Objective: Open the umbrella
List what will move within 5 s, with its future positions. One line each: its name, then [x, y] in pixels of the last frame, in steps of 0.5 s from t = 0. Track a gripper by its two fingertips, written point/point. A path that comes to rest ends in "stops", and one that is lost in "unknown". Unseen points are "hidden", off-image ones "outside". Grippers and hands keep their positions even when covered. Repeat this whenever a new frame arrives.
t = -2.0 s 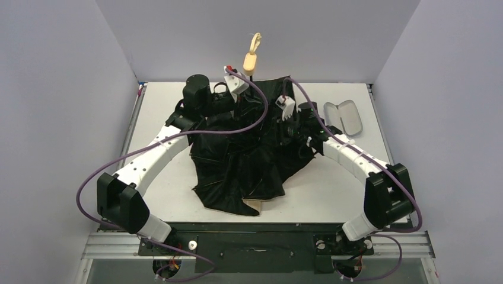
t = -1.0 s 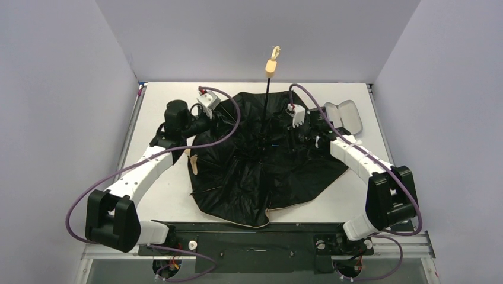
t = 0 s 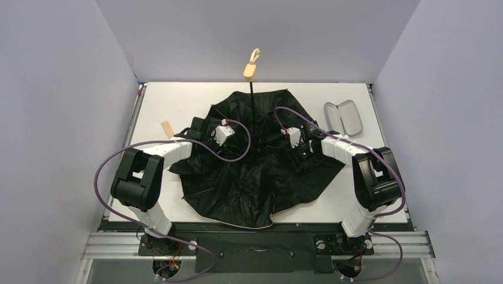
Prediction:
robot's left gripper: [212, 152]/[216, 158] [210, 116]/[225, 131] [225, 113]/[241, 128] [239, 123]/[248, 134] [254, 122]/[257, 126] [254, 122]/[257, 125] [251, 113]/[255, 117] [249, 132]/[254, 135] [245, 141]/[255, 147] [251, 121]/[257, 126] [258, 123]/[261, 125]
robot's right gripper: [291, 172]/[295, 168] [277, 135]/[288, 126] [240, 107]/[254, 93] [243, 93]/[246, 91] [243, 92]/[245, 91] [244, 88]/[246, 87] [243, 75]/[244, 74] [240, 82]/[242, 81] [243, 91]/[244, 90] [244, 96]/[246, 95] [245, 90]/[246, 88]

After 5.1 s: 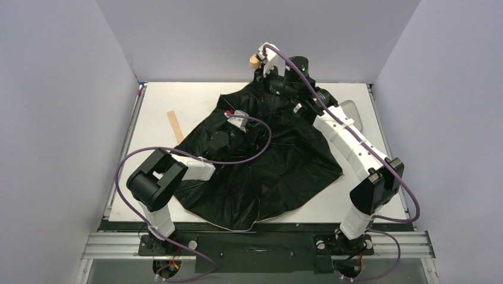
beige umbrella with black lining: [255, 157] [254, 156] [252, 153] [249, 150] [247, 145] [245, 141] [246, 141] [239, 146] [231, 148] [224, 143] [222, 135]
robot's left gripper: [258, 122]/[261, 124] [257, 126]/[260, 128] [256, 119]/[259, 120] [255, 120]/[258, 121] [245, 122]/[253, 127] [238, 112]/[251, 118] [226, 100]/[235, 90] [230, 102]/[243, 105] [251, 105]/[256, 113] [256, 96]/[259, 102] [252, 101]/[254, 105]
robot's right gripper: [244, 87]/[245, 86] [245, 89]/[247, 88] [249, 79]/[251, 78] [251, 79]/[253, 78] [253, 74]/[255, 73] [257, 71]/[258, 69] [257, 73]/[259, 72] [248, 72]/[251, 71] [248, 68]/[250, 67] [250, 64]/[252, 63] [252, 65]/[254, 64]

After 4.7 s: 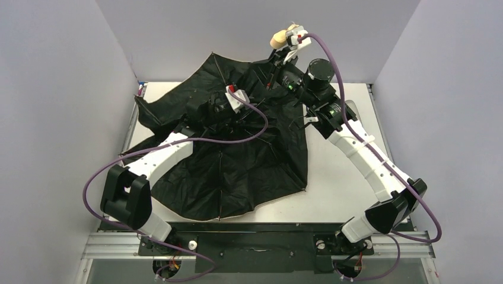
beige umbrella with black lining: [222, 139] [222, 133] [222, 123] [207, 122] [186, 97] [146, 67] [154, 67] [166, 77] [169, 78] [176, 74] [184, 70]
robot's left gripper: [254, 99]/[256, 104] [254, 101]/[255, 104] [254, 96]/[255, 99] [245, 95]/[246, 97] [232, 74]/[233, 76] [222, 74]/[222, 77] [223, 91]/[223, 92] [228, 93]/[228, 95] [225, 90]/[224, 92] [226, 88]/[226, 90] [228, 75]/[228, 76]
robot's right gripper: [251, 63]/[253, 62] [254, 64]/[256, 63] [257, 58]/[260, 58] [260, 75]/[269, 70] [276, 113]/[293, 102] [292, 103]/[309, 95] [258, 131]/[270, 121] [246, 161]/[251, 158] [255, 176]/[256, 175] [258, 169]/[259, 168] [258, 158]/[258, 157]

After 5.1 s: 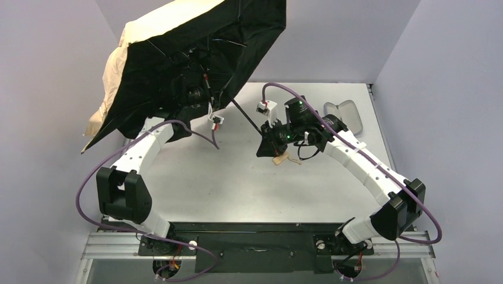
beige umbrella with black lining: [186, 69] [189, 67] [192, 65] [194, 61] [196, 54] [199, 51] [197, 56] [192, 65] [187, 75] [212, 56] [235, 45]
robot's left gripper: [229, 73]/[228, 74] [226, 64]/[225, 66] [226, 56]/[226, 59] [222, 52]/[222, 54] [224, 41]/[224, 43] [225, 35]/[225, 38] [227, 38]/[227, 40] [215, 48]/[214, 53] [203, 58]/[203, 73] [206, 78]/[214, 101] [216, 68]/[232, 80]
robot's right gripper: [258, 157]/[259, 155] [261, 155]/[262, 153] [261, 147]/[263, 145] [261, 140]/[262, 139] [261, 131]/[263, 129] [260, 127]/[262, 125] [262, 129]/[264, 127] [259, 143]/[260, 141] [253, 153]/[254, 152] [252, 139]/[253, 138] [259, 130]/[261, 129]

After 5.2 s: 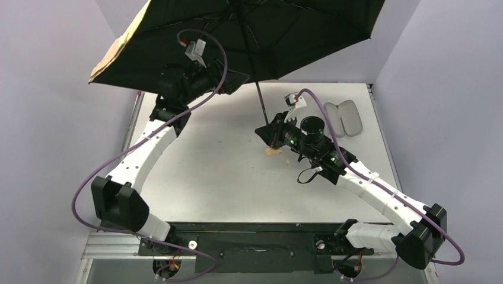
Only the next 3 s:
beige umbrella with black lining: [237, 40] [236, 41] [246, 63] [250, 93] [245, 121] stops
robot's left gripper: [235, 72]/[248, 75] [253, 70]/[255, 69] [258, 87]/[258, 86] [256, 114]/[257, 114] [241, 128]/[248, 128] [208, 152]/[224, 155] [163, 163]/[185, 173]
robot's right gripper: [256, 130]/[257, 130] [253, 133]/[255, 132] [254, 133]/[271, 122] [273, 147]/[292, 134] [278, 156]/[296, 140] [291, 174]/[306, 156] [318, 178]/[335, 162]

